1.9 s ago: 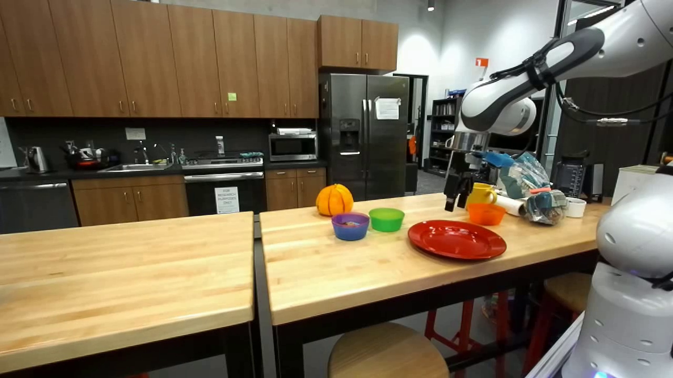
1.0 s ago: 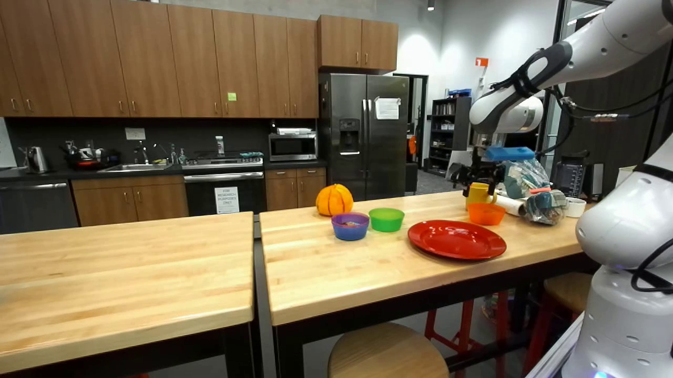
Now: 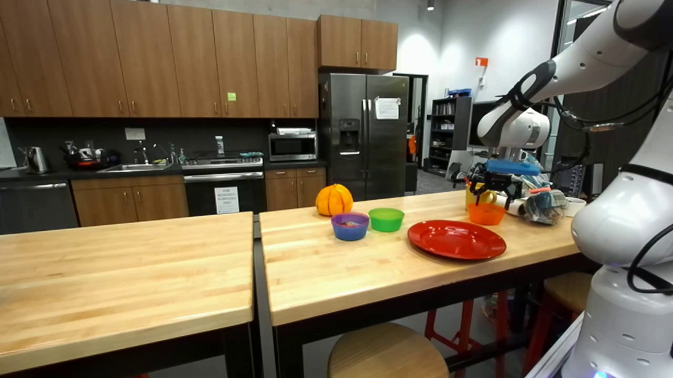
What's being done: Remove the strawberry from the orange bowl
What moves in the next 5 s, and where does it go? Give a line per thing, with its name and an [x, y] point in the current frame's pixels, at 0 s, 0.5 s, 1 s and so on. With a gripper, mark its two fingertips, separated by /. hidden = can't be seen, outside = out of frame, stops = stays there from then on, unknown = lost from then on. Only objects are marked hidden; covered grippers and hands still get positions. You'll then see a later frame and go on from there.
gripper: [505, 210]/[478, 206] [500, 210]/[473, 206] [499, 216]/[473, 213] [491, 216]/[479, 215] [484, 205]/[483, 205] [489, 209]/[474, 208] [499, 213]/[471, 211] stops

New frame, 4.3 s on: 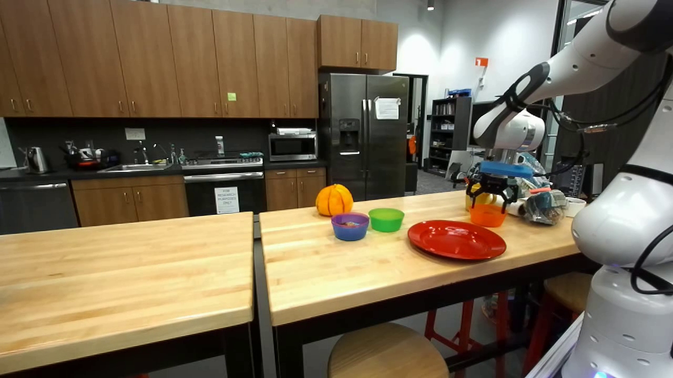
red strawberry: hidden hidden hidden hidden hidden [489, 216] [487, 212] [474, 186] [448, 186] [436, 203] [435, 213]
gripper: [501, 214]/[474, 209] [496, 215]/[468, 211] [502, 213]/[474, 209] [504, 214]/[476, 210] [502, 217]/[475, 214] [496, 221]/[481, 219] [495, 214]/[480, 212] [482, 187]/[468, 185] [449, 183]/[436, 182] [441, 203]/[430, 203] [440, 213]/[428, 213]

